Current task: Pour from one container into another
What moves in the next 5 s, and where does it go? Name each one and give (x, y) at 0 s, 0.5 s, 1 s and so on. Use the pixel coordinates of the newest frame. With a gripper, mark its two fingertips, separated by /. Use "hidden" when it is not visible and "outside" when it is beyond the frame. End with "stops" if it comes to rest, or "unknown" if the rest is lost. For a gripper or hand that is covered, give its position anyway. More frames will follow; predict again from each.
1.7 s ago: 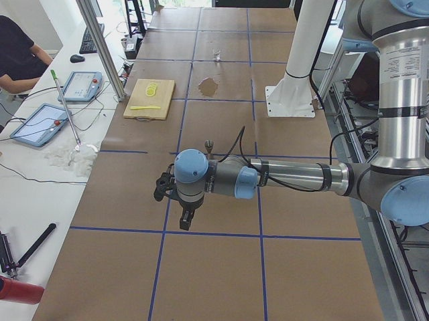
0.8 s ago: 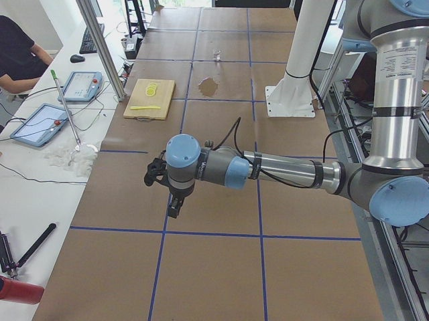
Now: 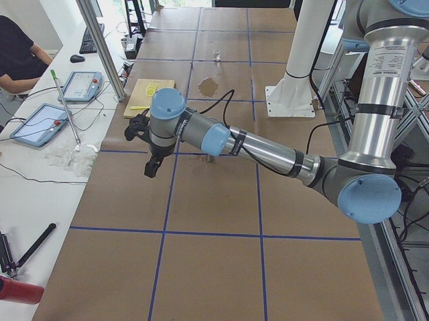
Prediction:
robot's left gripper: (153, 176)/(165, 157) (150, 152)/(164, 134) (158, 138)/(167, 120) (189, 123)/(193, 106) (214, 123)/(214, 107) (232, 134)/(228, 119) (229, 143)/(224, 129) (220, 148)/(216, 135) (216, 153)/(213, 140) (215, 155)/(212, 144) (209, 158)/(206, 148)

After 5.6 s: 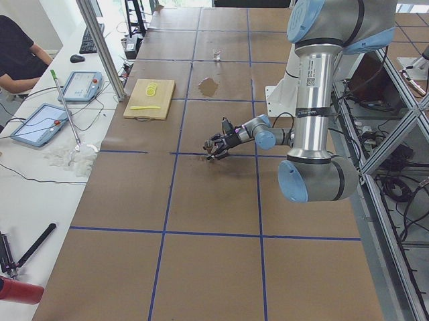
steel jigger: (209, 151) (209, 151) (209, 151) (208, 147) (207, 137) (207, 125) (208, 111) (208, 98) (209, 92) stops
robot's left gripper: (207, 159)/(204, 149) (205, 157)/(203, 150) (205, 157)/(203, 152) (203, 154)/(202, 151) (202, 141)/(201, 138) (201, 130)/(201, 127) (202, 118)/(202, 115) (202, 101)/(203, 99) (205, 94)/(206, 91) stops
robot's right gripper: (216, 7)/(216, 2) (216, 7)/(216, 2) (216, 7)/(216, 2) (216, 7)/(215, 2) (217, 10)/(217, 5) (221, 21)/(221, 17) (220, 29)/(219, 24) (219, 32)/(218, 27) (221, 36)/(220, 31) (224, 47)/(224, 41) (224, 49)/(224, 43)

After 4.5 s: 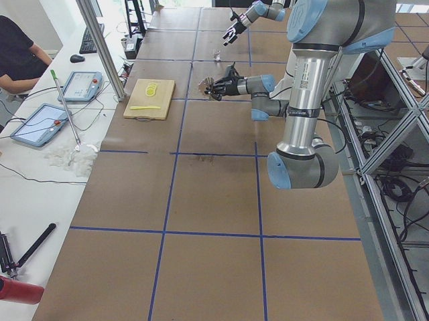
robot's right gripper: (224, 47)/(224, 41) (225, 49)/(224, 43) (225, 55)/(223, 48) (225, 61)/(222, 54) (225, 59)/(221, 52) (223, 59)/(220, 51) (220, 59)/(217, 51) (217, 60)/(215, 53) stops

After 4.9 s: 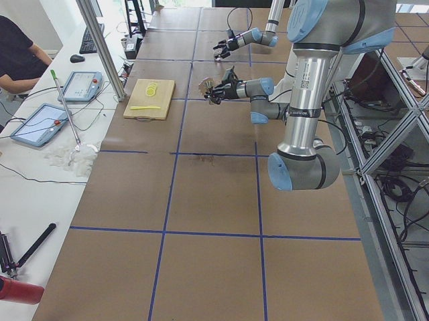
steel jigger: (209, 92) (209, 92) (209, 92) (209, 92) (209, 90) (210, 89) (210, 87) (211, 85) (211, 84) (212, 77) (211, 74)
small clear glass cup: (217, 56) (217, 56) (217, 56) (215, 54) (213, 52) (210, 50) (207, 50) stops
robot's left gripper: (205, 97)/(206, 94) (205, 97)/(206, 94) (205, 97)/(206, 94) (205, 97)/(206, 94) (205, 96)/(206, 94) (206, 95)/(207, 92) (206, 90)/(207, 87) (207, 91)/(208, 88) (208, 88)/(210, 86) (208, 81)/(210, 79) (208, 76)/(210, 74)
robot's right gripper: (215, 59)/(213, 51) (215, 59)/(214, 52) (215, 59)/(213, 53) (214, 59)/(213, 55) (213, 58)/(212, 54) (209, 53)/(207, 49) (205, 56)/(202, 51) (206, 55)/(202, 50) stops

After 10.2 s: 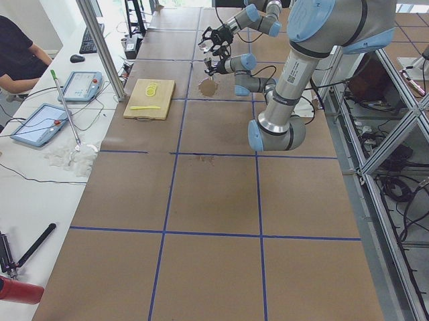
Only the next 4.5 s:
steel jigger: (209, 69) (209, 69) (209, 69) (209, 69) (209, 69) (209, 68) (208, 68) (207, 66) (202, 70) (195, 77)
small clear glass cup: (204, 46) (204, 46) (204, 45) (203, 45) (203, 45) (203, 44) (201, 42) (199, 39) (199, 36) (199, 32)
robot's left gripper: (206, 72)/(208, 71) (206, 72)/(208, 71) (206, 73)/(208, 71) (206, 73)/(208, 72) (206, 73)/(208, 71) (206, 72)/(208, 71) (205, 72)/(207, 70) (204, 69)/(206, 68) (200, 68)/(203, 67) (194, 76)/(196, 74)
robot's right gripper: (203, 54)/(198, 47) (203, 54)/(198, 46) (202, 52)/(197, 45) (202, 52)/(197, 44) (202, 52)/(197, 44) (202, 51)/(197, 43) (200, 49)/(196, 40) (196, 44)/(192, 36) (193, 37)/(190, 30) (195, 36)/(193, 30)

